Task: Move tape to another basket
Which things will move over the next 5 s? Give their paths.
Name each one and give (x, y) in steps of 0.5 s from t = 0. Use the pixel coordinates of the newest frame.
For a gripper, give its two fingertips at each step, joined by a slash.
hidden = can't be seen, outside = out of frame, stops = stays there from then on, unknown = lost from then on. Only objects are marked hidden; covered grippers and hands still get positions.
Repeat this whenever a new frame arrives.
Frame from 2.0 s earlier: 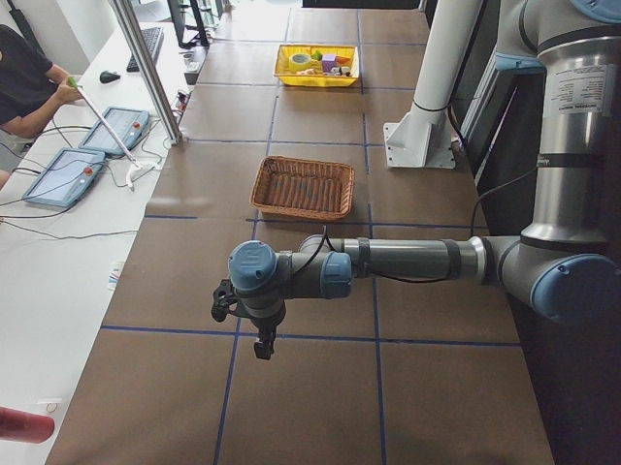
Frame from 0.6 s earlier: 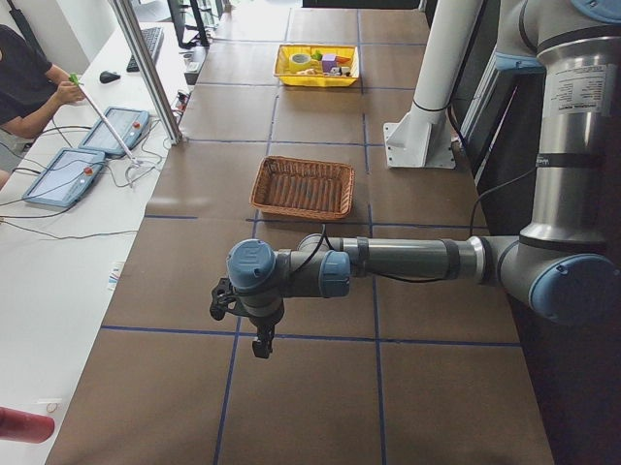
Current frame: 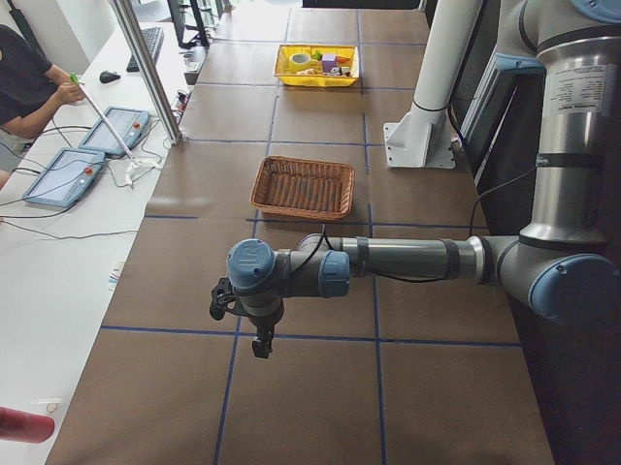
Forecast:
robot's right gripper: (317, 3)/outside (314, 3)/outside (303, 0)/outside (297, 15)/(298, 9) (298, 36)/(299, 28) (298, 48)/(299, 39) (301, 57)/(301, 48) (301, 63)/(301, 53) (300, 63)/(299, 55) (300, 56)/(300, 55) (299, 41)/(299, 40)

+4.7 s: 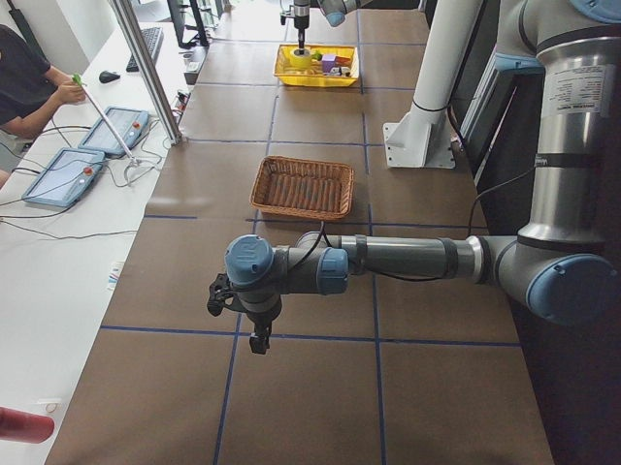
yellow tape roll: (301, 58) (296, 57) (292, 55) (293, 59) (303, 64) (314, 60) (327, 56) (341, 53) (348, 54) (356, 54) (363, 56)
robot's left gripper: (266, 345)/(275, 309) (265, 336)/(273, 301) (261, 314)/(270, 280) (267, 258)/(269, 227) (289, 201)/(284, 175) (300, 153)/(291, 126) (310, 122)/(300, 96) (330, 105)/(320, 79) (346, 79)/(335, 57) (357, 66)/(347, 45) (356, 64)/(345, 44)
robot's right gripper: (301, 51)/(301, 50) (296, 39)/(296, 38) (287, 44)/(288, 43) (295, 60)/(296, 60) (308, 71)/(309, 72) (317, 66)/(319, 68) (331, 63)/(333, 66) (345, 61)/(346, 65) (351, 60)/(352, 64) (357, 62)/(358, 66) (367, 67)/(368, 70)

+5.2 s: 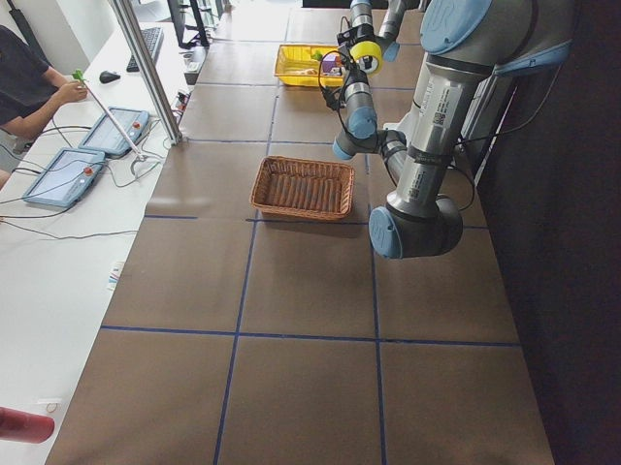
yellow tape roll: (366, 57) (366, 59) (366, 60) (366, 60) (364, 61) (356, 66) (342, 73) (328, 84) (314, 107) (309, 126) (307, 145)
robot's left gripper: (355, 64)/(344, 43) (357, 63)/(346, 43) (360, 59)/(349, 40) (362, 60)/(351, 42) (357, 52)/(355, 48) (357, 51)/(354, 47) (341, 53)/(339, 49) (322, 73)/(320, 69) (312, 95)/(311, 90) (306, 115)/(305, 110) (307, 143)/(307, 138)
robot's right gripper: (370, 68)/(371, 71) (369, 68)/(370, 72) (368, 70)/(369, 74) (368, 70)/(369, 74) (366, 66)/(369, 77) (365, 60)/(370, 78) (362, 60)/(367, 78) (336, 57)/(338, 74) (311, 65)/(311, 73) (291, 68)/(291, 66) (289, 68)/(286, 57)

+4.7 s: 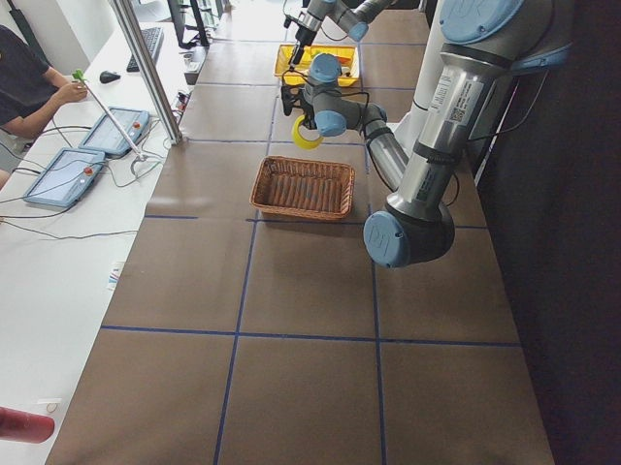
yellow tape roll: (308, 132) (306, 152) (305, 172) (303, 185) (302, 190) (302, 193) (302, 193) hidden hidden hidden (302, 193)
robot's left gripper: (306, 123)/(305, 118) (307, 152)/(306, 147) (304, 171)/(304, 167) (304, 182)/(304, 178) (299, 191)/(301, 177) (300, 183)/(305, 166) (293, 187)/(301, 169) (284, 226)/(294, 203) (283, 273)/(290, 245) (278, 303)/(286, 271) (283, 333)/(291, 299)
robot's right gripper: (290, 71)/(289, 65) (288, 61)/(284, 49) (286, 27)/(280, 17) (291, 16)/(285, 6) (294, 13)/(289, 4) (297, 12)/(292, 3) (298, 7)/outside (306, 6)/outside (315, 5)/outside stops

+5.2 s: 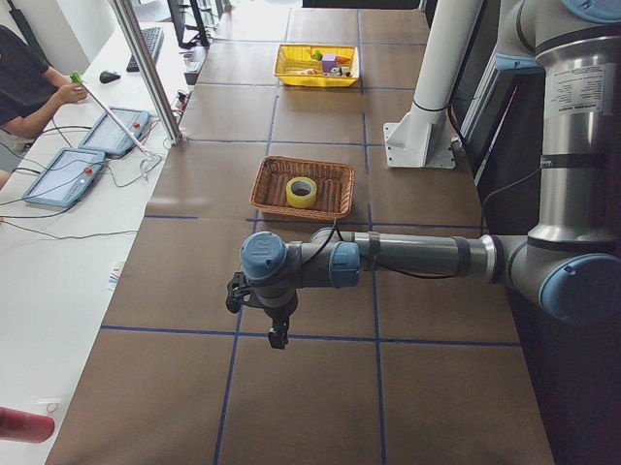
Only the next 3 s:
robot's left gripper: (285, 340)/(292, 306) (286, 346)/(292, 311) (287, 353)/(293, 317) (286, 358)/(292, 322) (284, 358)/(290, 322) stops

